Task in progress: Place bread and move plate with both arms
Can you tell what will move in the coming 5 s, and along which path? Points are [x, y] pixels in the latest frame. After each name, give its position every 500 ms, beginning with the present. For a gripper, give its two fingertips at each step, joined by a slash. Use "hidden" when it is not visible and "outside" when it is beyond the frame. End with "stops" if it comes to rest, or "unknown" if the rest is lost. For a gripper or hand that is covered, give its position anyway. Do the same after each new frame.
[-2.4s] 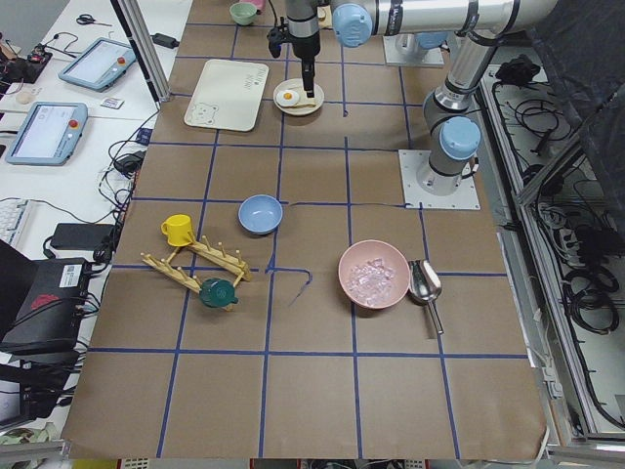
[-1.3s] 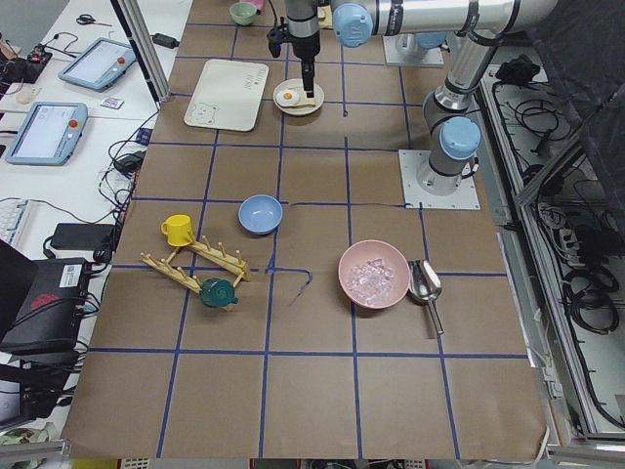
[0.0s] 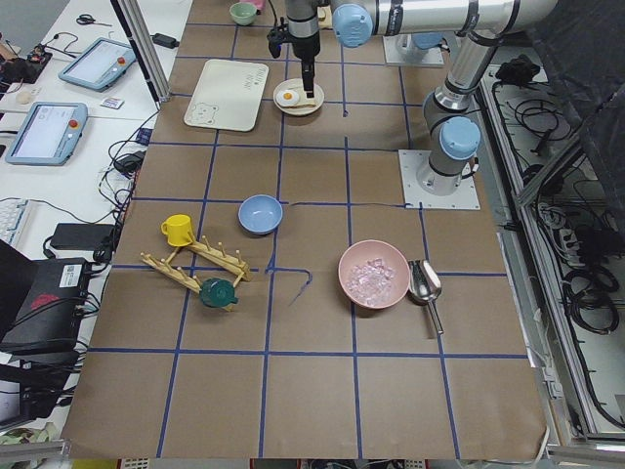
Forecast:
plain bread slice: [315, 14] [315, 14] [315, 14] [315, 14] [315, 14] [315, 14] hidden hidden hidden hidden [297, 59]
robot's right gripper: outside outside [299, 15]/[298, 3] [304, 24]/[303, 16] [307, 23]/[307, 18] [308, 21]/[308, 20] [306, 14]/[306, 13] [304, 7]/[304, 6] outside [288, 23]/[288, 22] [295, 66]/[295, 65]

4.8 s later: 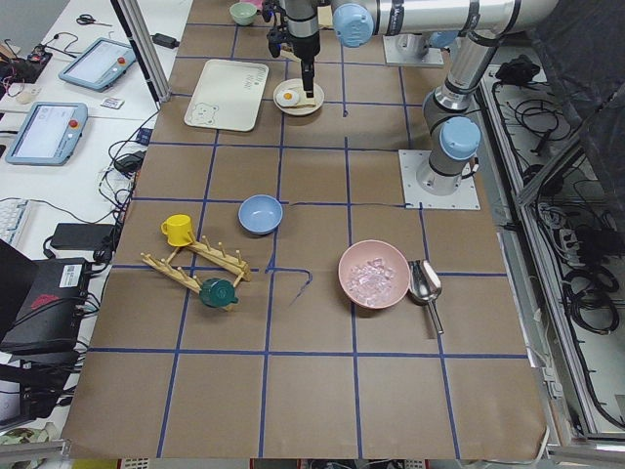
plain bread slice: [297, 54] [296, 64] [296, 73] [296, 81] [296, 85] [296, 90] stops
robot's left gripper: [311, 99]/[310, 79] [311, 99]/[310, 79] [311, 99]/[310, 79] [311, 99]/[311, 79] [311, 100]/[310, 80] [309, 102]/[308, 82] [299, 113]/[299, 93] [293, 125]/[291, 106] [292, 123]/[288, 104] [285, 118]/[283, 99] [288, 119]/[288, 102]
robot's right gripper: [292, 48]/[292, 47] [295, 75]/[295, 74] [296, 75]/[296, 75] [298, 78]/[298, 77] [300, 87]/[300, 74] [281, 42]/[281, 29] [283, 1]/outside outside outside stops

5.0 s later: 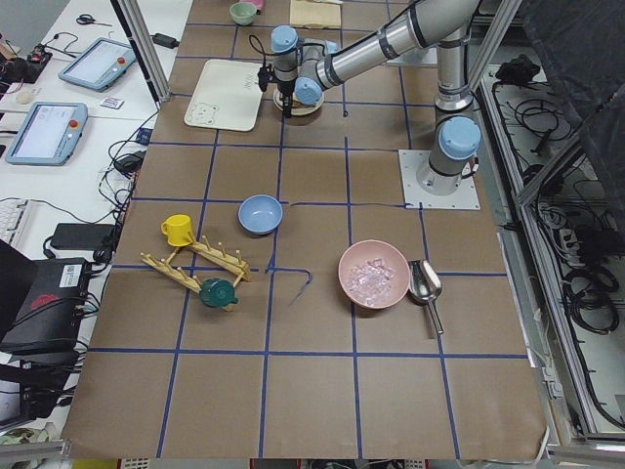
plain bread slice: [296, 92] [296, 92] [296, 92] [296, 92] hidden hidden hidden hidden hidden hidden [229, 84]
round cream plate: [298, 98] [298, 98] [298, 98] [297, 97] [291, 90] [277, 83] [260, 77] [246, 80] [233, 89] stops
bread slice with fried egg: [297, 98] [297, 98] [297, 98] [297, 98] hidden hidden hidden hidden [231, 91] stops
robot's left gripper: [288, 119]/[289, 103] [294, 122]/[295, 109] [295, 124]/[297, 111] [296, 119]/[296, 117] [292, 110]/[292, 109] [282, 100]/[282, 99] [254, 94]/[254, 93] [235, 100]/[235, 99] [226, 103]/[226, 101] [219, 106]/[222, 96] [216, 106]/[221, 86]

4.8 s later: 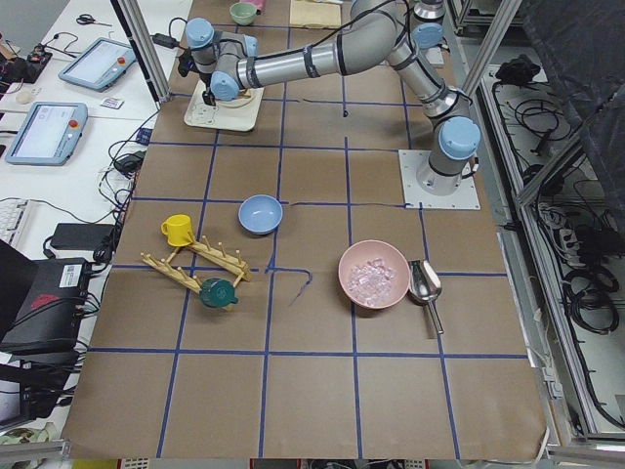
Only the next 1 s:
robot's left gripper: [214, 106]/[219, 90] [225, 101]/[230, 80] [252, 88]/[253, 66]

